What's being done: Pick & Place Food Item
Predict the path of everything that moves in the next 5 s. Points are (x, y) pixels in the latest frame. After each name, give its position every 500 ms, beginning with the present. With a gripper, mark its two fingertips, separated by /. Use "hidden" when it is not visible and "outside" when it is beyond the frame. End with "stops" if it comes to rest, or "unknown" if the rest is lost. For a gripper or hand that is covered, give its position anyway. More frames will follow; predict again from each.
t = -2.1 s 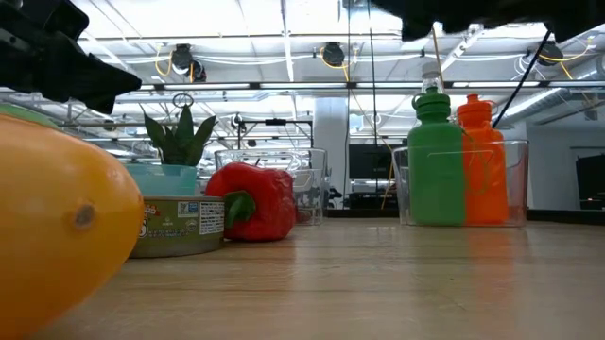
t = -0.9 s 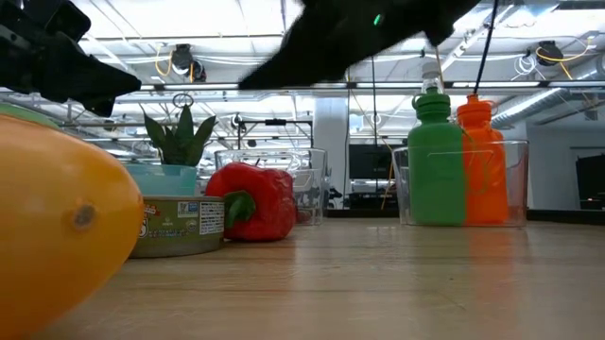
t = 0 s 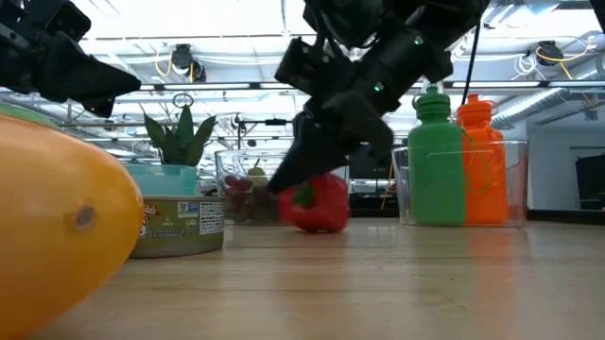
red bell pepper: (314, 201) (318, 203) (319, 203) (319, 203) (319, 203) (320, 202) (318, 203) (316, 203) (311, 198) (302, 191) hidden
clear plastic bottle bin: (460, 184) (460, 184) (460, 184) (460, 184) (460, 184) (473, 184) stops
robot's right gripper: (267, 183)/(267, 183) (292, 110)/(292, 110) (287, 107)/(306, 108) (312, 148)/(333, 148) (318, 170)/(339, 176) (321, 181)/(339, 188) (323, 183)/(330, 185) (324, 207)/(332, 203) (316, 200)/(324, 198) (305, 186)/(313, 190) (309, 85)/(306, 109)

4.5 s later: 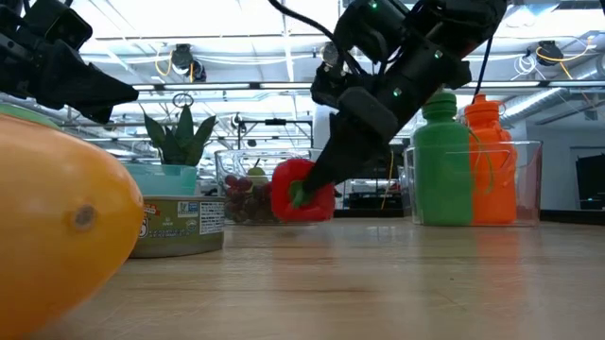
red bell pepper: (302, 191) hidden hidden hidden hidden hidden hidden (293, 158) (296, 169) (301, 187) (303, 197)
robot's right gripper: (305, 186)/(313, 190) (309, 85)/(306, 109) outside outside outside outside (298, 43)/(310, 64) (288, 140)/(303, 146) (289, 156)/(306, 160) (287, 118)/(305, 130) outside

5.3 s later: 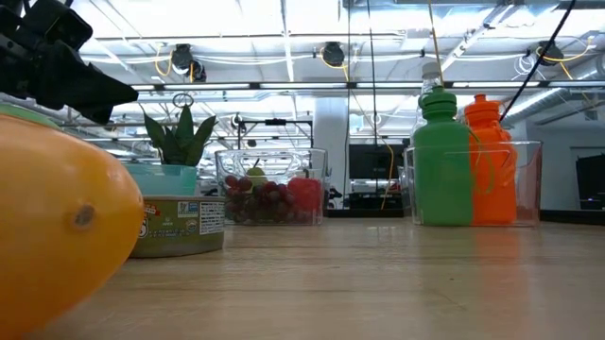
tuna can: (161, 227) (161, 227) (161, 227) (161, 227) (161, 227) (222, 224) (237, 223) (237, 223) (237, 223) (237, 223) (229, 223)
robot's left gripper: (136, 92)/(132, 89) (132, 64)/(126, 59) (145, 70)/(137, 65) (169, 66)/(161, 58) (208, 181)/(204, 178) (271, 198)/(270, 197) (256, 53)/(252, 48) (173, 54)/(170, 50) (159, 64)/(155, 60) (155, 65)/(150, 60) (154, 64)/(150, 60)
robot's right gripper: outside (314, 9)/(314, 10) (270, 30)/(270, 30) (282, 24)/(282, 25) (282, 20)/(282, 20) (296, 28)/(295, 29) (322, 50)/(322, 51) (314, 56)/(312, 56) (294, 98)/(285, 88) (284, 193)/(270, 175) (285, 212)/(275, 197)

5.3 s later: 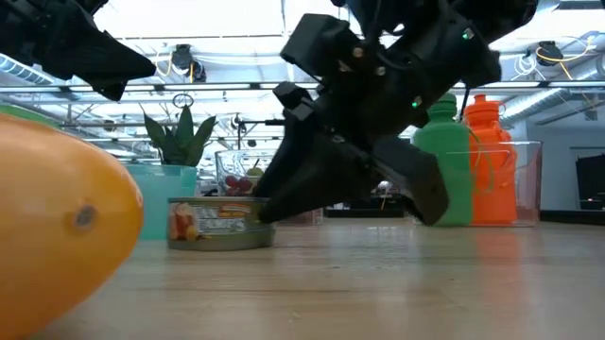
tuna can: (221, 223) (251, 220) (272, 204) (277, 197) (274, 187) (270, 179) (262, 167) (216, 115) (130, 144) (109, 189) hidden
green apple: (9, 181) (9, 181) (9, 181) (9, 181) (34, 183) (56, 185) (46, 186) stops
robot's left gripper: (155, 64)/(150, 59) (155, 64)/(150, 59) (162, 70)/(158, 65) (195, 108)/(185, 104) (256, 137)/(240, 160) (279, 156)/(274, 183) (274, 170)/(270, 180) (221, 77)/(219, 80) (143, 130)/(137, 137) (136, 185)/(129, 198) (138, 188)/(121, 211)
robot's right gripper: (278, 230)/(269, 217) (271, 219)/(270, 218) (275, 172)/(275, 172) (271, 163)/(271, 163) (271, 141)/(271, 141) (267, 135)/(267, 135) (255, 116)/(255, 116) (265, 23)/(262, 36) (284, 54)/(281, 62) (291, 82)/(288, 87) (288, 79)/(286, 84)

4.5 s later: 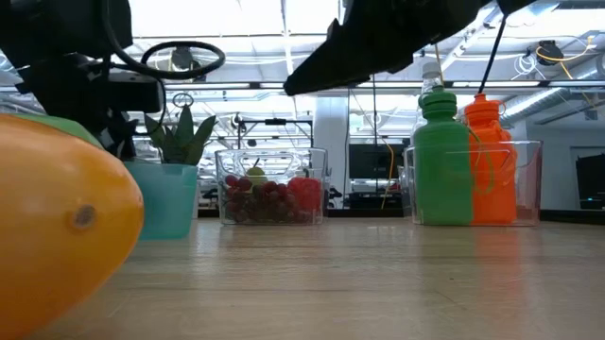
green apple: (43, 186) (43, 186) (43, 186) (43, 186) (43, 186) (43, 186) (43, 186) (43, 186) (43, 186) (73, 187) (193, 191)
robot's left gripper: (136, 185)/(129, 198) (138, 188)/(121, 211) (148, 171)/(115, 192) outside outside (120, 3)/outside (124, 29)/(116, 22) (120, 49)/(111, 42) outside outside (136, 169)/(124, 163)
robot's right gripper: (291, 82)/(288, 87) (288, 79)/(286, 84) (288, 79)/(286, 84) (290, 81)/(287, 86) (282, 68)/(280, 74) (284, 65)/(281, 72) (273, 53)/(269, 63) (248, 30)/(249, 37) (267, 94)/(267, 94) (317, 71)/(317, 71) (346, 72)/(345, 73)

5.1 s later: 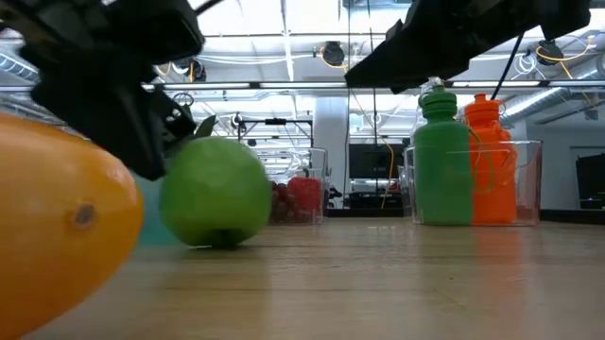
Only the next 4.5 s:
green apple: (216, 192) (253, 192) (268, 193) (268, 193) (275, 193) (283, 194) (284, 194) (281, 194) (278, 194) (290, 195)
robot's left gripper: (161, 172)/(151, 168) (237, 153)/(232, 150) (242, 141)/(237, 140) (180, 135)/(170, 134) (231, 167)/(225, 166) (247, 173)/(241, 173) (268, 171)/(265, 171) (270, 171)/(266, 173) (249, 156)/(247, 159) (264, 155)/(262, 155)
robot's right gripper: (348, 74)/(347, 75) (345, 71)/(343, 73) (355, 78)/(345, 85) (365, 73)/(338, 92) (325, 134)/(309, 138) (307, 151)/(295, 149) (304, 182)/(301, 168) (304, 197)/(300, 184) (302, 192)/(298, 180) (294, 188)/(297, 184)

